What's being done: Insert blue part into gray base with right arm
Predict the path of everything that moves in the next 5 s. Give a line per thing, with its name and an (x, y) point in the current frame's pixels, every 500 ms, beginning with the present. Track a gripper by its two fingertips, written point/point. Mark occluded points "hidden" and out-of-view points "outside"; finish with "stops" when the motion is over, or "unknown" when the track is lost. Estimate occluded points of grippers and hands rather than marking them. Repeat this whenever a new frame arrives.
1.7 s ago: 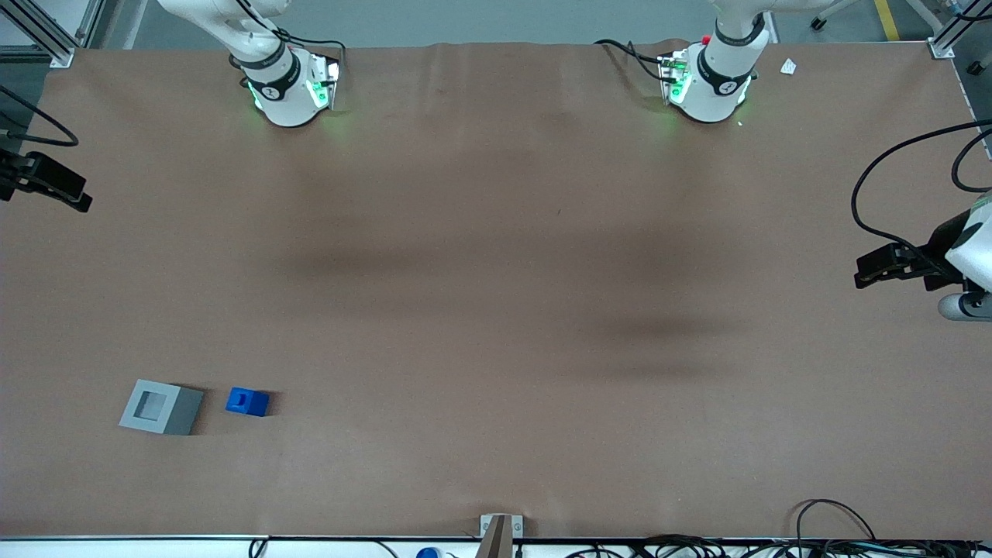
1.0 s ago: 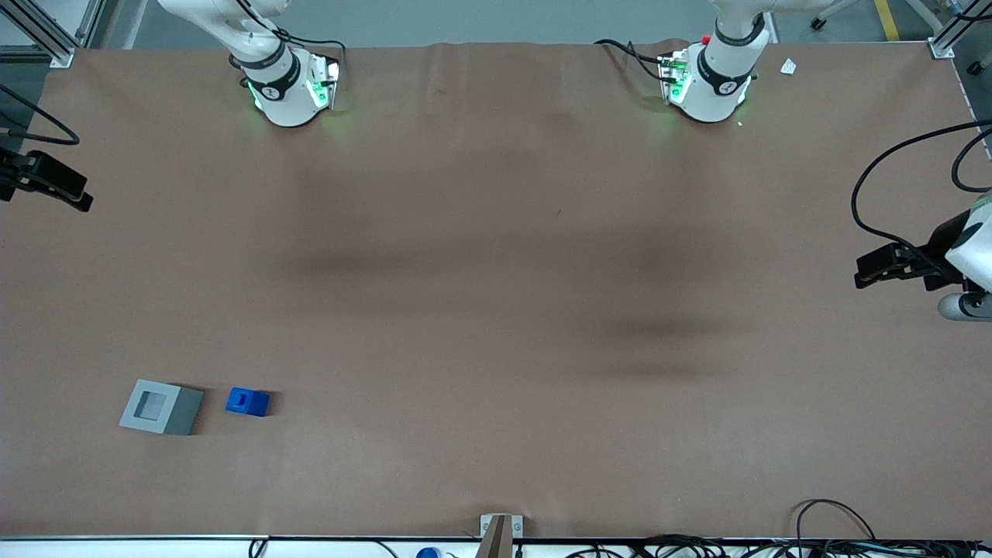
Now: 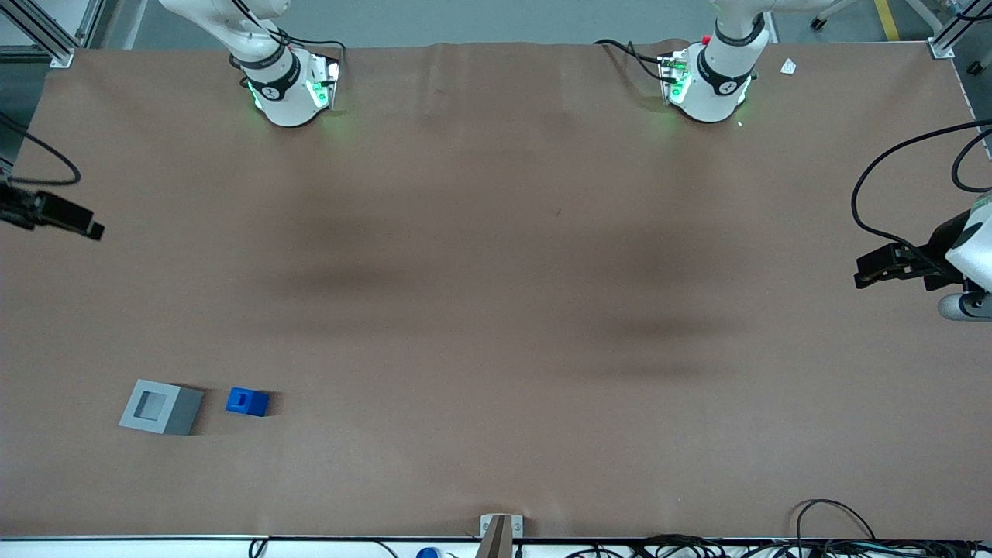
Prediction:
gripper: (41, 225)/(100, 234) (116, 313)/(167, 319) (192, 376)/(234, 388) (219, 385)/(257, 401) (220, 394)/(260, 408) (225, 402)/(268, 409) (222, 396)/(265, 399) (224, 394)/(262, 398) (237, 395)/(265, 398) (237, 396)/(260, 397) (225, 399)/(249, 398)

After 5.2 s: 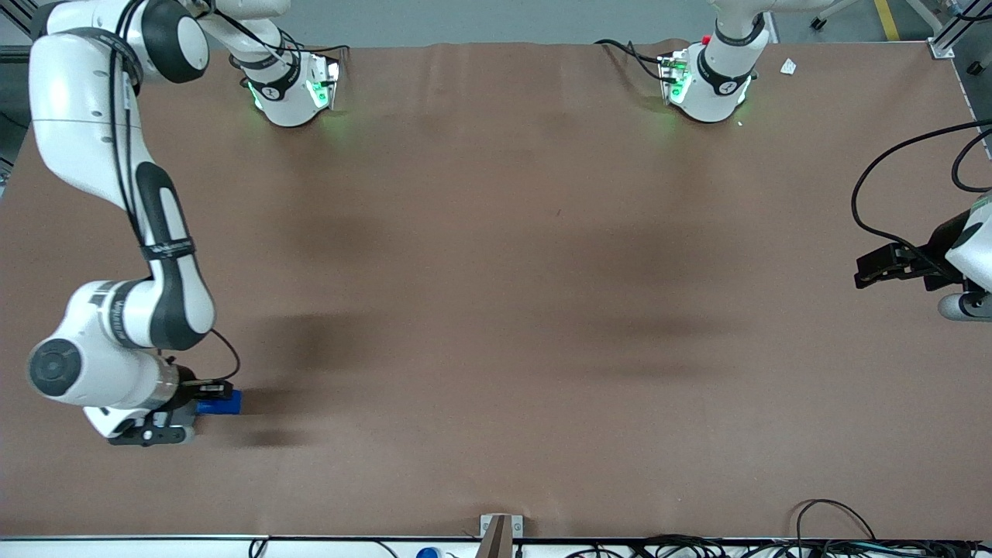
blue part: (219, 401) (143, 398) (110, 409) (121, 413) (131, 409) (140, 401) stops
gripper: (205, 395)/(228, 394) (126, 388)/(152, 389) (94, 402)/(118, 408) (112, 401)/(134, 409) (119, 399)/(141, 405) (130, 391)/(153, 397) (128, 390)/(152, 391) (125, 391)/(149, 389) (127, 390)/(151, 392) (128, 389)/(151, 392) (109, 399)/(152, 406)

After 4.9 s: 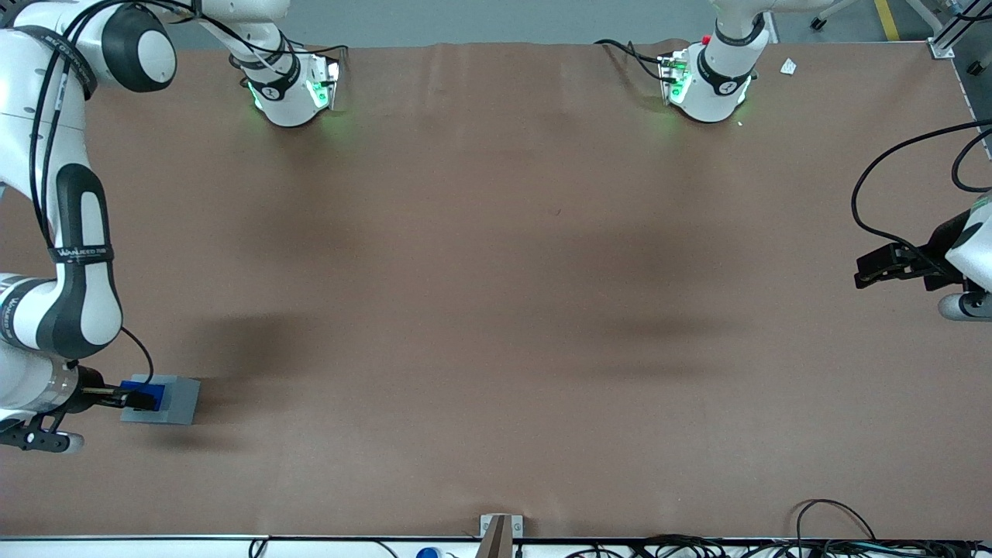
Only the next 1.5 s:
gripper: (111, 398)/(153, 405) (63, 395)/(114, 401) (8, 293)/(72, 295) (61, 226)/(127, 228)

